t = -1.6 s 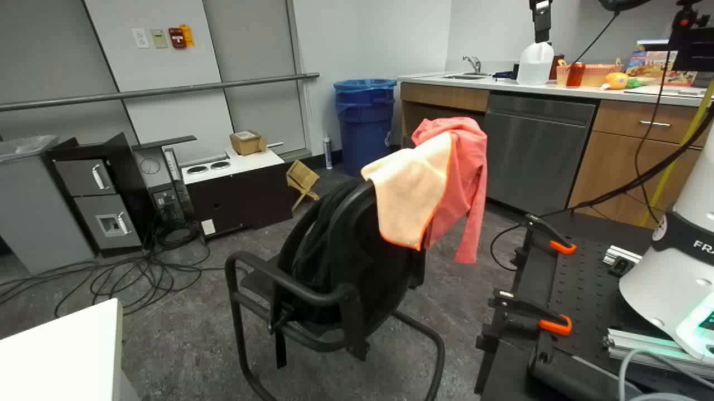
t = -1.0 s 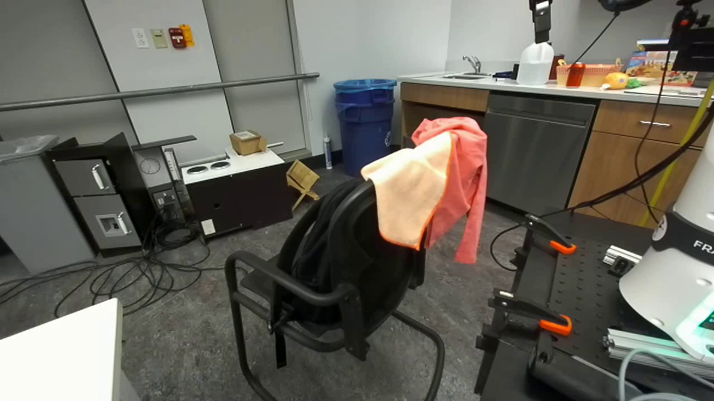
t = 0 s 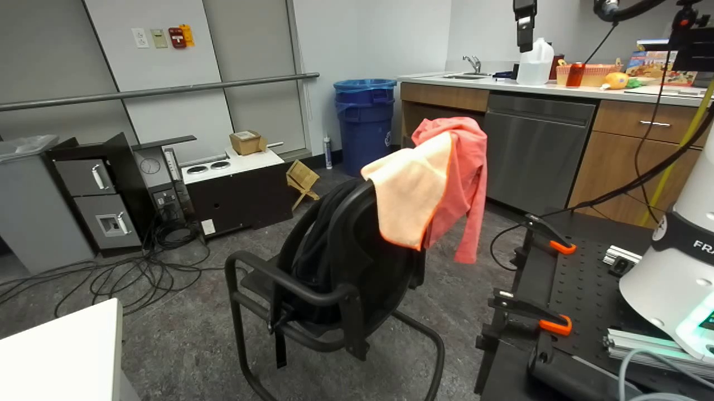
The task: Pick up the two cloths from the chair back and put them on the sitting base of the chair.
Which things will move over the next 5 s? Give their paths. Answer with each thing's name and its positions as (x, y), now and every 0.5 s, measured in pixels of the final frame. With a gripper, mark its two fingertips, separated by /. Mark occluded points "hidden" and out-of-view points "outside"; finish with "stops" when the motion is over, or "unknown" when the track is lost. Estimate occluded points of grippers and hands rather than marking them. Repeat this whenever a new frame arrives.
coral pink long-sleeved shirt: (452, 178) (452, 178) (452, 178) (452, 178) (452, 178) (452, 176) (452, 174) (419, 143) (381, 107) (343, 71) (343, 106)
gripper: (527, 50)/(525, 45) (491, 74)/(485, 77) (459, 94)/(450, 101) (442, 110)/(431, 117) (436, 127)/(425, 134) (435, 138)/(428, 142) (432, 130)/(431, 131) (414, 106)/(413, 106) (368, 57)/(367, 58) outside outside

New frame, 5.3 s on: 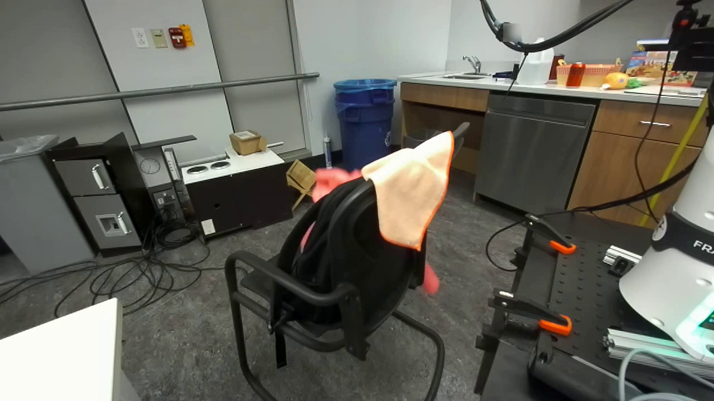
coral pink long-sleeved shirt: (357, 219) (353, 250) (353, 256) stops
gripper: outside (363, 21)/(342, 29) (374, 50)/(355, 55) (385, 53)/(367, 57) (385, 53)/(367, 57) (381, 65)/(364, 69) (380, 63)/(365, 65) (377, 81)/(365, 83) (378, 115)/(370, 118) (384, 146)/(377, 150) (376, 169)/(368, 174)

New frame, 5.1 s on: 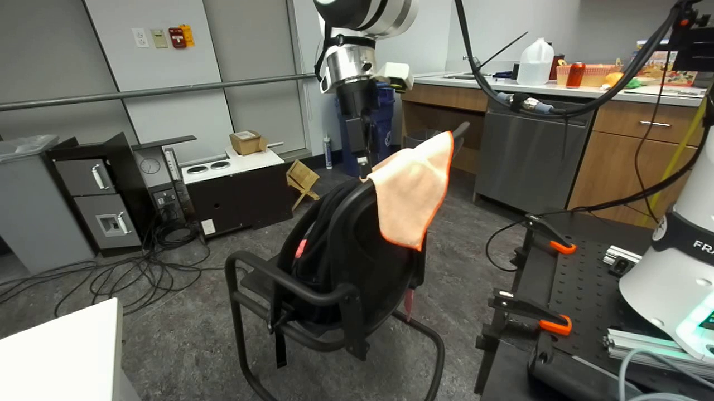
peach cloth with orange trim: (409, 187) (409, 187) (409, 187) (409, 187) (409, 187) (409, 187) (408, 188) (398, 182) (363, 156) (327, 130) (321, 242)
gripper: (376, 171)/(368, 177) (368, 176)/(364, 178) (334, 141)/(334, 141) (335, 139)/(332, 140) (359, 163)/(349, 165) (384, 176)/(372, 179) (384, 183)/(377, 185) (364, 171)/(364, 171) (325, 121)/(324, 121) (311, 76)/(309, 76) (323, 68)/(308, 71)

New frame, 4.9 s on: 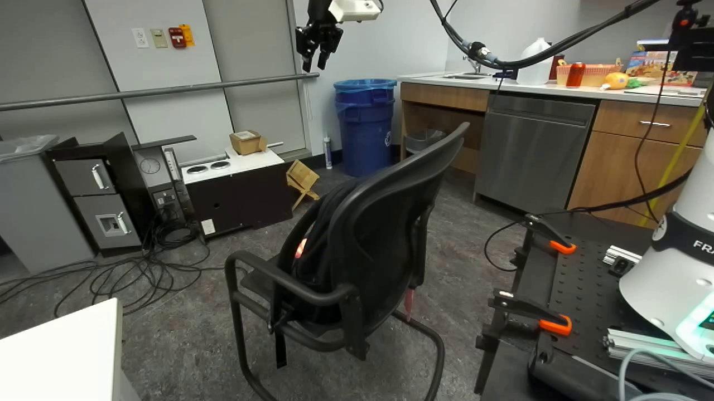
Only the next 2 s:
gripper: (321, 67)/(308, 70) (329, 70)/(305, 73) (346, 67)/(324, 70) (364, 60)/(344, 63) (364, 63)/(344, 66)

